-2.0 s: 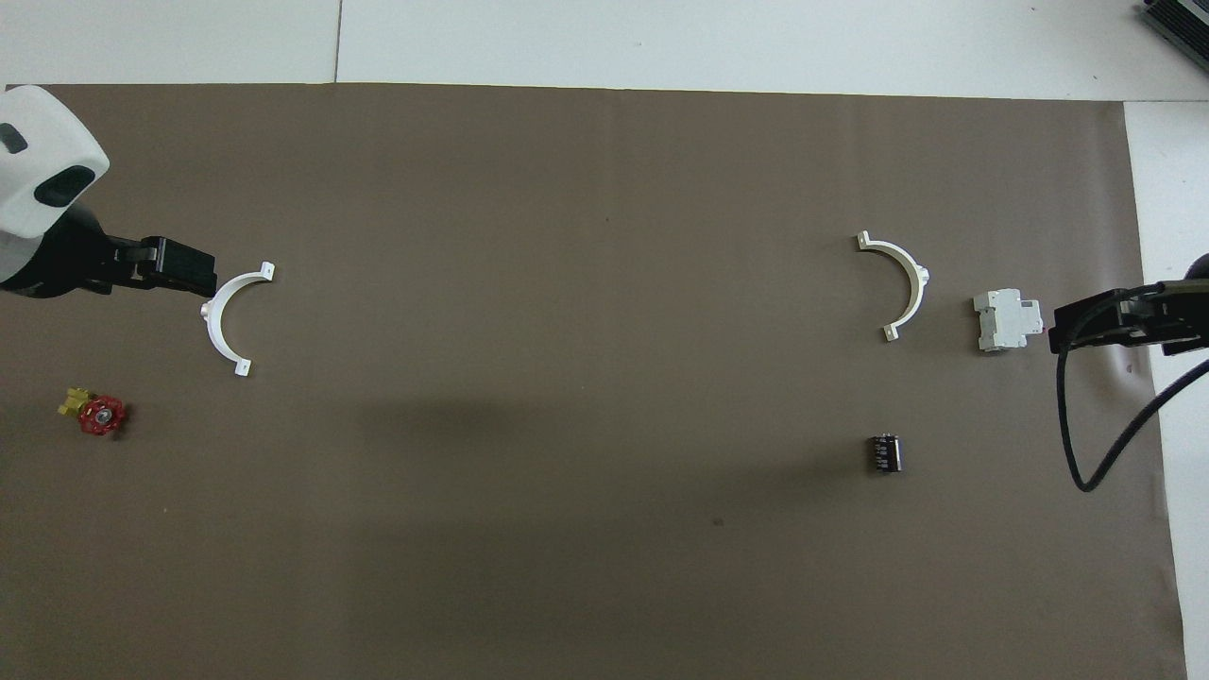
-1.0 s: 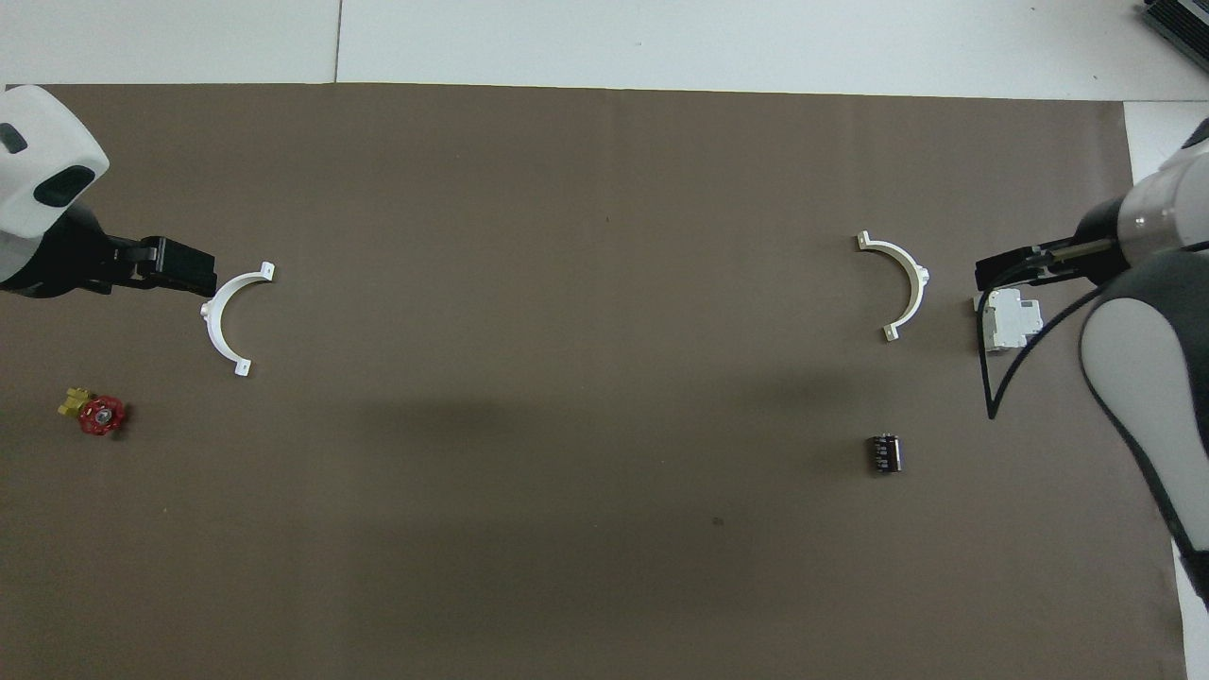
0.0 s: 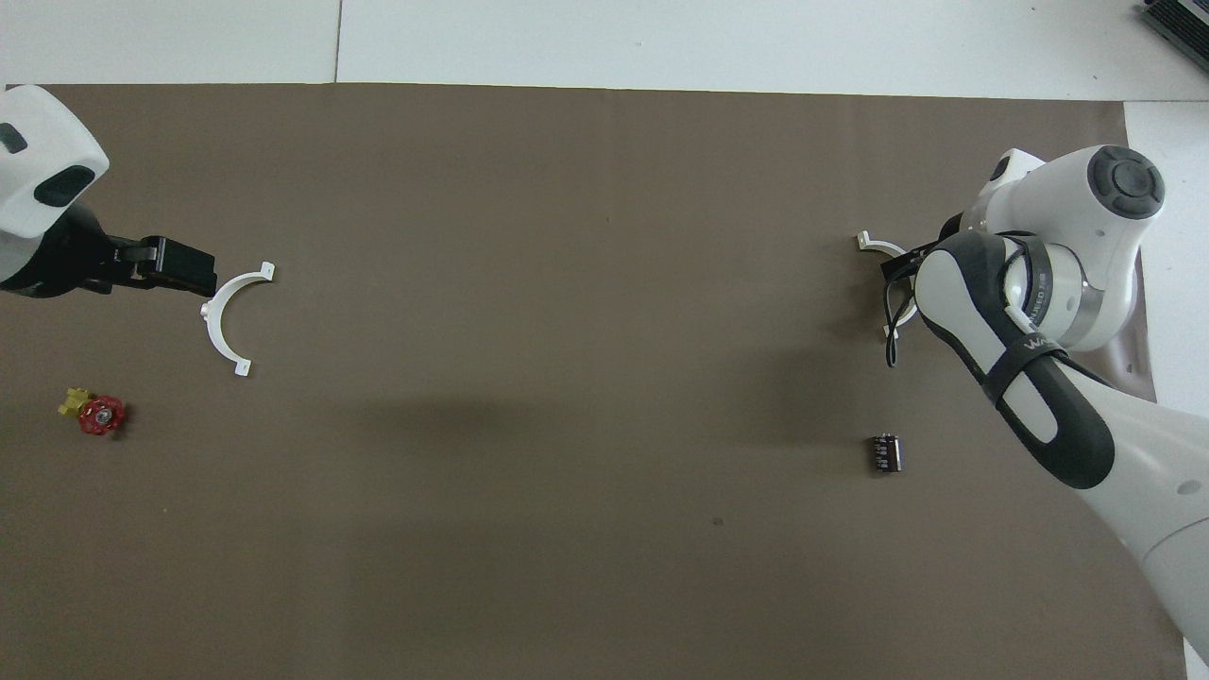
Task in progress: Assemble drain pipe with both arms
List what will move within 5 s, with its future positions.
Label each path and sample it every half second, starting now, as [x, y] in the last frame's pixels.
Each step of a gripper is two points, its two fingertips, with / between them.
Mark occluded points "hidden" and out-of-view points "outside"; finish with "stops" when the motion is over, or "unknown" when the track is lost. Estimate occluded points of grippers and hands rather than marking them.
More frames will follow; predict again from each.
white half-ring pipe clamp: [895, 285] [895, 285] [876, 276] [723, 302] [610, 336] [598, 336] [589, 344] stops
robot's left gripper: [200, 281]/[100, 279] [200, 280]/[100, 279] [200, 280]/[100, 279] [200, 280]/[100, 279] [201, 281]/[101, 279] [201, 280]/[101, 278] [194, 279]/[94, 278] [183, 280]/[83, 281] [183, 283]/[84, 283] [187, 284]/[95, 289] [222, 287]/[143, 293]
robot's right gripper: [947, 251]/[889, 271] [931, 261]/[898, 273] [904, 258]/[892, 263] [751, 285]/[736, 288] [637, 327]/[623, 331] [626, 322]/[612, 326] [615, 330]/[601, 334] [616, 333]/[602, 336] [629, 323]/[579, 334] [806, 266]/[721, 265] [1047, 278]/[950, 278]

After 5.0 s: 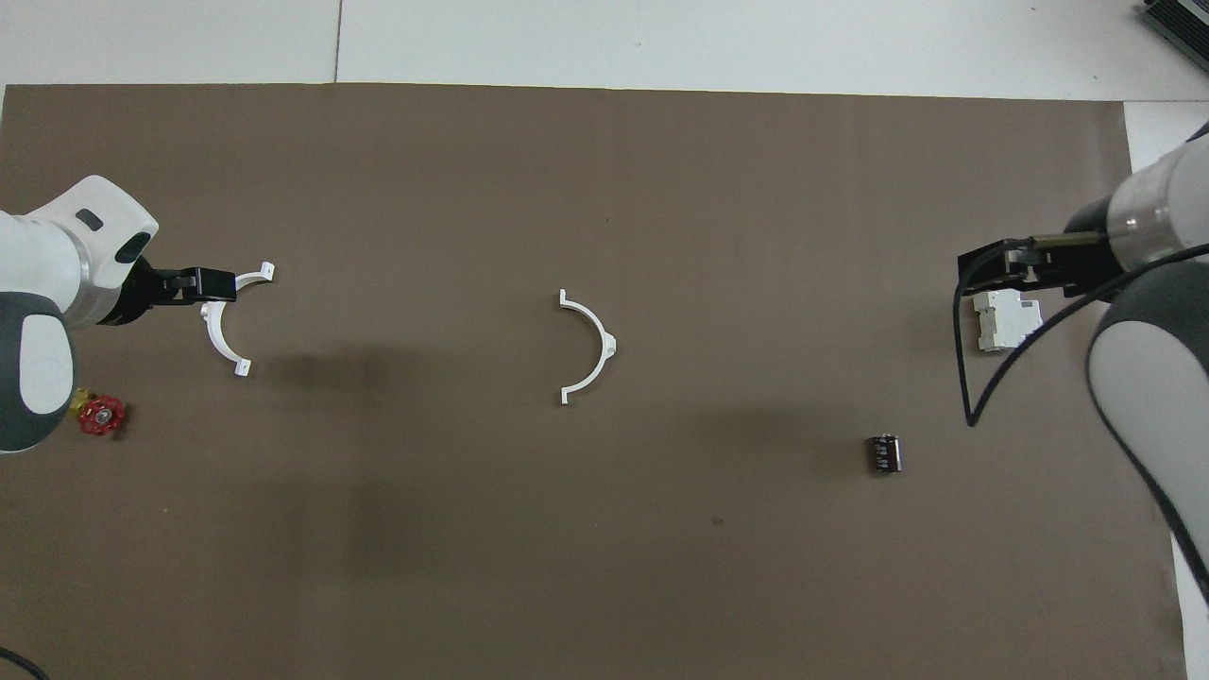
white half-ring pipe clamp: [236, 317] [236, 317] [236, 317] [236, 317] [277, 312] [398, 303] [438, 301] [473, 307] [509, 344] [517, 346] [526, 349]
robot's left gripper: [221, 287]/[142, 295] [224, 295]/[153, 311] [245, 309]/[184, 338] [239, 318]/[200, 338] [252, 327]/[247, 329] [399, 320]/[395, 324] [436, 324]/[432, 327] [460, 327]/[456, 331] [509, 372]/[506, 376] [512, 367]/[508, 371] [525, 374]/[521, 377]
robot's right gripper: [1069, 284]/[971, 284] [1193, 333]/[1090, 326] [1196, 329]/[1094, 329] outside/[1132, 321] [1195, 333]/[1087, 335] stops

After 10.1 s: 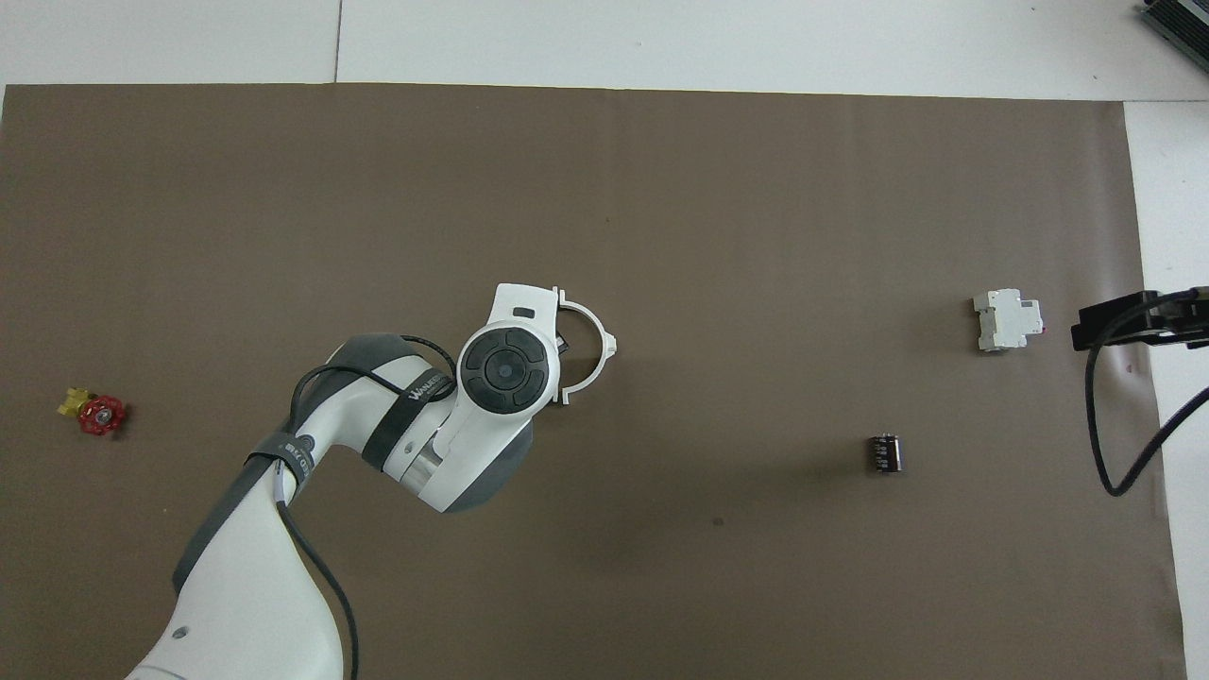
robot's left gripper: [523, 362]/[519, 365] [533, 359]/[511, 376] [548, 349]/[495, 388] [542, 354]/[490, 392] [522, 317]/[467, 362] [386, 280]/[310, 321] [184, 291]/[86, 310] [142, 335]/[36, 341] [107, 338]/[3, 335] [151, 322]/[52, 320] [165, 318]/[66, 314]

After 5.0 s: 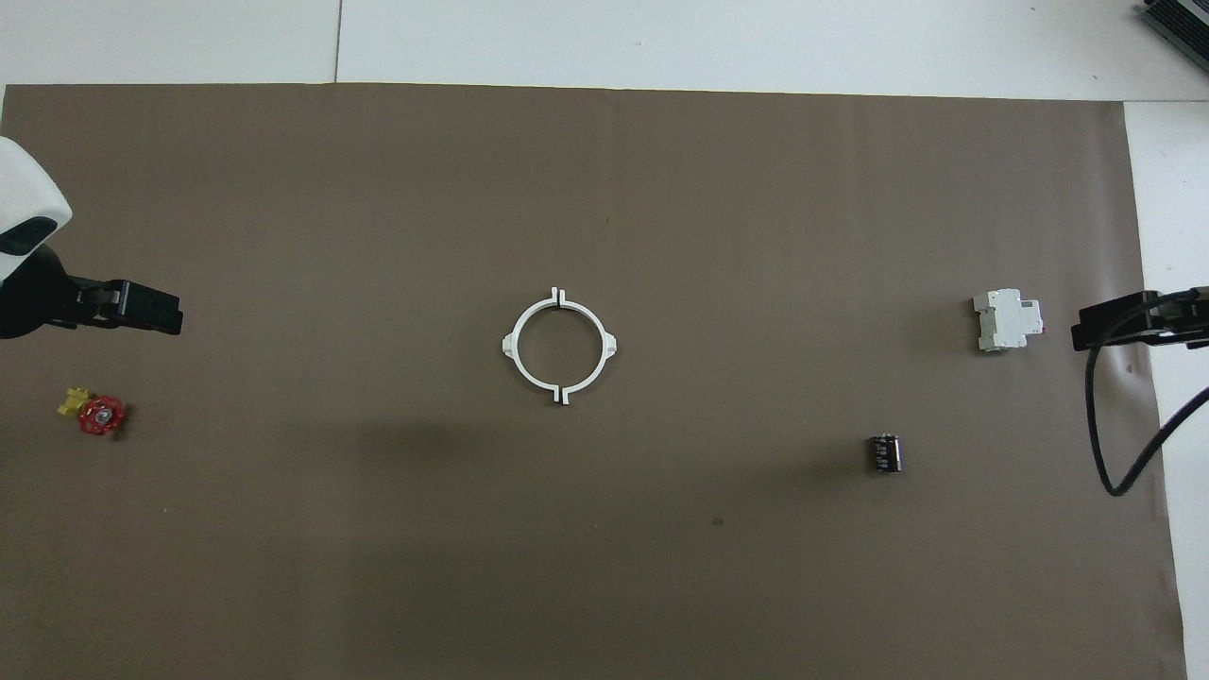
robot's left gripper: [165, 319]/[66, 314] [184, 318]/[86, 311] [171, 311]/[71, 306] [151, 311]/[49, 310] [160, 309]/[58, 311] [160, 309]/[58, 310] [162, 308]/[60, 309] [163, 304]/[60, 305] [151, 318]/[46, 319] [139, 317]/[33, 319] [140, 318]/[34, 320]

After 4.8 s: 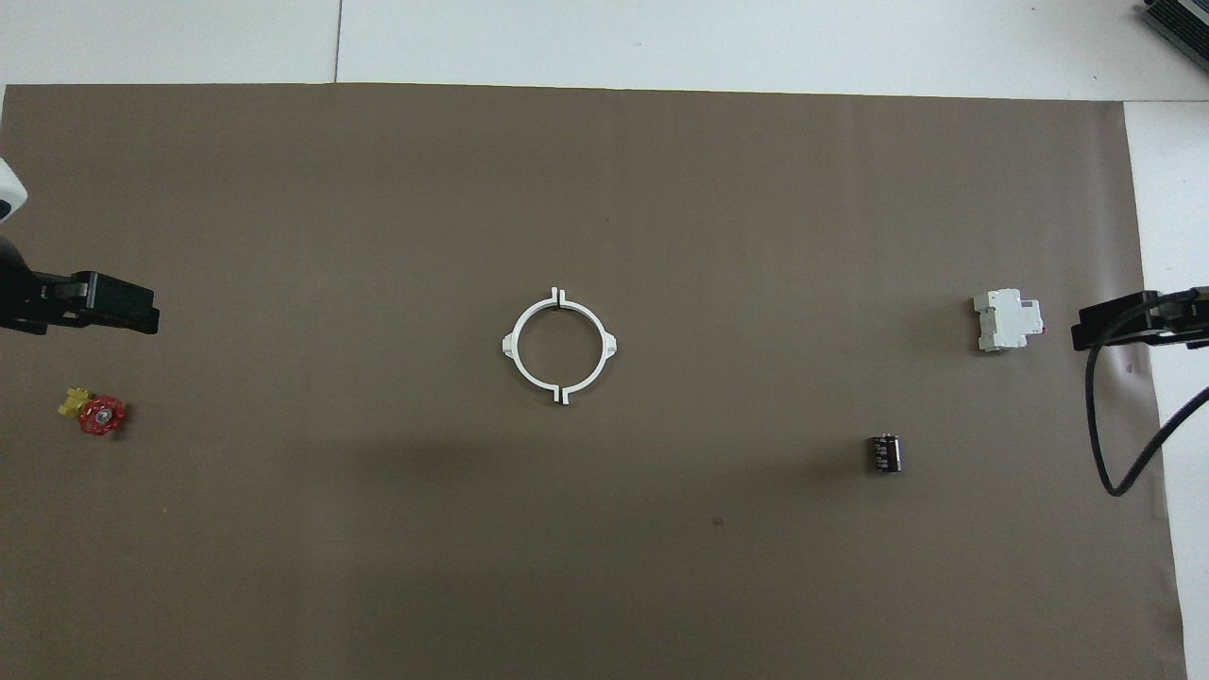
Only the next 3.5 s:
robot's left gripper: [140, 318]/[34, 320] [141, 318]/[34, 320] [143, 317]/[36, 319] [136, 316]/[60, 318] [144, 314]/[37, 316] stops

